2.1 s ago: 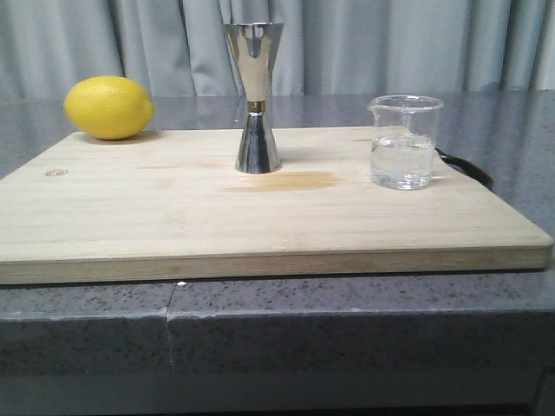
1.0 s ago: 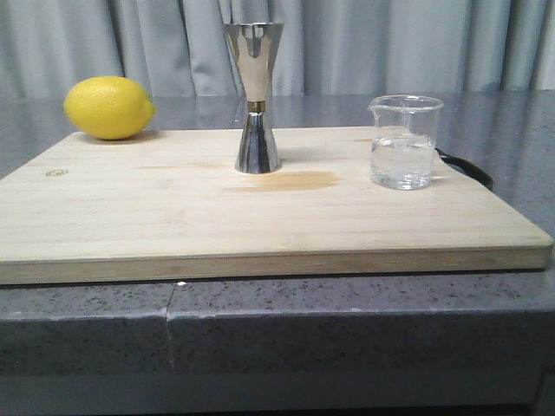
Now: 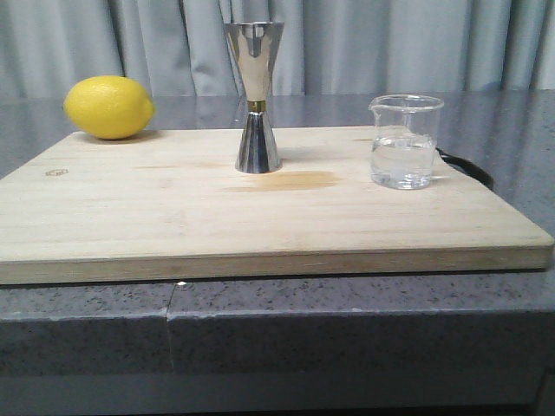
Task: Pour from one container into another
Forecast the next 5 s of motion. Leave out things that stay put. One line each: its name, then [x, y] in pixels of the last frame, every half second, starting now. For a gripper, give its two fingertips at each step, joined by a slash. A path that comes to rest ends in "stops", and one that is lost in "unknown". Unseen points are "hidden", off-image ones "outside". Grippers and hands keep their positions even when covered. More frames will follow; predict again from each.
robot's left gripper: outside outside outside outside outside outside outside [102, 82]/[116, 71] [208, 84]/[223, 87] [267, 75]/[283, 80] [272, 71]/[282, 74]

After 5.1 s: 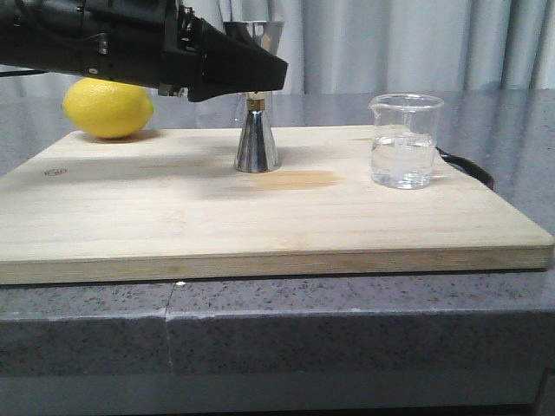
steel double-cone jigger: [256, 98] [255, 72] [254, 46] [254, 41] stops
small clear glass beaker: [404, 141] [404, 141] [404, 141] [404, 141] [404, 141] [404, 141] [405, 110] [400, 24] hidden hidden hidden
robot's left gripper: [273, 70]/[282, 73] [279, 51]/[287, 50] [276, 7]/[283, 3] stops
robot's right gripper: outside outside outside [411, 109]/[488, 103] [369, 141]/[439, 129] [361, 146]/[412, 136] [368, 138]/[410, 130] [356, 1]/outside outside outside outside

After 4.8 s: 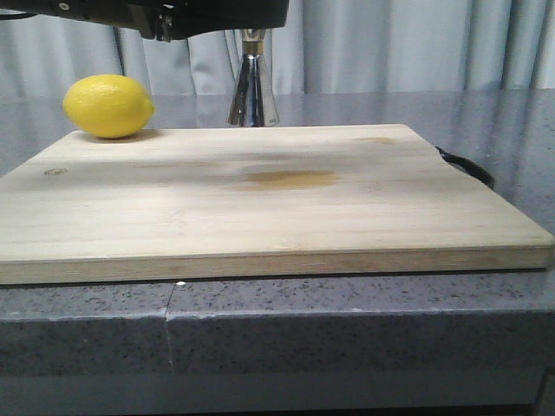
small clear glass beaker: hidden hidden hidden hidden hidden hidden hidden hidden [425, 23] [395, 98] [389, 115]
robot's right gripper: outside outside outside outside outside outside outside outside [385, 22]/[428, 18] [359, 106]/[398, 101] [356, 125]/[394, 120]

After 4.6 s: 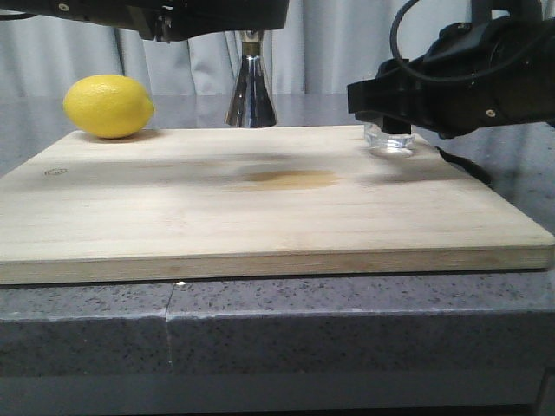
steel double-cone jigger: [251, 42] [251, 42] [251, 42] [251, 42] [251, 42] [249, 41] [236, 36] [231, 76] [224, 90] [218, 95] [215, 96]
robot's left gripper: [276, 10]/[282, 7] [276, 10]/[282, 7] [276, 10]/[282, 7] [276, 10]/[282, 7] [276, 10]/[282, 7] [276, 10]/[282, 7] [259, 6]/[265, 4] [255, 59]/[262, 58] [243, 73]/[248, 74] stops
robot's right gripper: [358, 117]/[397, 113] [354, 127]/[396, 122] [372, 117]/[439, 111] [459, 44]/[537, 42] [470, 48]/[548, 42] [470, 50]/[548, 42] [470, 51]/[548, 42] [470, 52]/[547, 41] [469, 51]/[547, 40] [469, 51]/[547, 40] [475, 24]/[552, 15]

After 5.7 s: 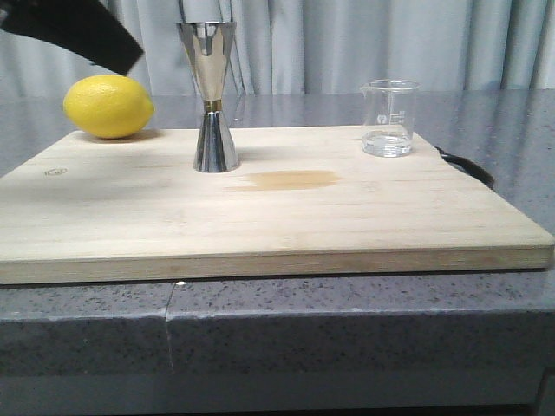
robot's left gripper: [120, 46]/[133, 50] outside outside stops

